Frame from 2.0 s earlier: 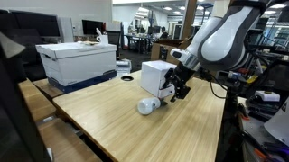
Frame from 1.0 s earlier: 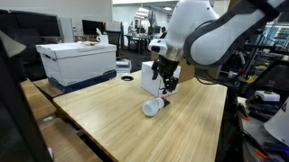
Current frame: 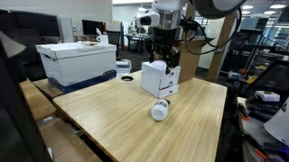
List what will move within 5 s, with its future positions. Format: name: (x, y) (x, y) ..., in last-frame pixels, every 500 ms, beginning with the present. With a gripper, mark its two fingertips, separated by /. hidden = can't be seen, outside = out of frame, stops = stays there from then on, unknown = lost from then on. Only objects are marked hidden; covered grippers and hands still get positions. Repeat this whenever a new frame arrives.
gripper: (152, 62)/(167, 72) (154, 70)/(171, 78) (153, 75)/(173, 83) (156, 81)/(175, 89) (155, 88)/(174, 96) (156, 88)/(173, 97) (154, 90)/(171, 98) (155, 94)/(171, 102) (155, 95)/(171, 103) (154, 96)/(169, 103) (154, 98)/(169, 105)

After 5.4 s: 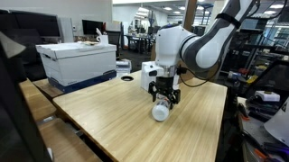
white jar with pens: (161, 110) (160, 109) (159, 108) (160, 107) (162, 104) (163, 102) (164, 103) (164, 103) (164, 103) (165, 103) (164, 106)
gripper: (155, 101)/(171, 108) (157, 104)/(168, 109) (157, 103)/(166, 107) (158, 99)/(167, 104) (161, 90)/(170, 96) (164, 83)/(174, 89) (155, 87)/(167, 96) (155, 83)/(168, 92) (159, 87)/(172, 95) (162, 95)/(174, 102) (162, 98)/(172, 103)

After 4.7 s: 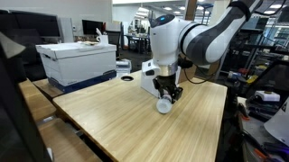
white jar with pens: (165, 104) (163, 108) (162, 111) (162, 111) (162, 112) (162, 112) (162, 112) (160, 111) (158, 110) stops
gripper: (163, 96)/(173, 102) (162, 99)/(170, 104) (161, 102)/(168, 106) (161, 103)/(173, 111) (162, 103)/(175, 112) (163, 105)/(175, 116) (164, 110)/(173, 118) (165, 112)/(171, 119) (167, 103)/(170, 106) (171, 92)/(172, 93) (177, 91)/(177, 91)

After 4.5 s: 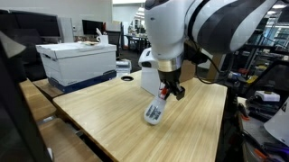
white jar with pens: (156, 108) (157, 109) (157, 110) (154, 111) (151, 112) (143, 114) (139, 115) stops
gripper: (171, 93)/(172, 93) (176, 90)/(177, 91) (177, 95)/(177, 95) (173, 90)/(174, 91) (170, 89)/(170, 90) (166, 91)/(166, 92) (161, 93)/(163, 95) (157, 79)/(164, 89) (157, 69)/(164, 84) (163, 67)/(163, 78) (171, 59)/(166, 65)

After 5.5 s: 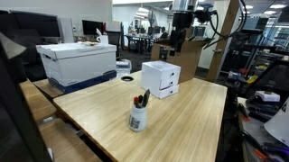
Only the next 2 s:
gripper: (178, 52)/(172, 56) (187, 47)/(182, 52) (191, 46)/(187, 50) stops

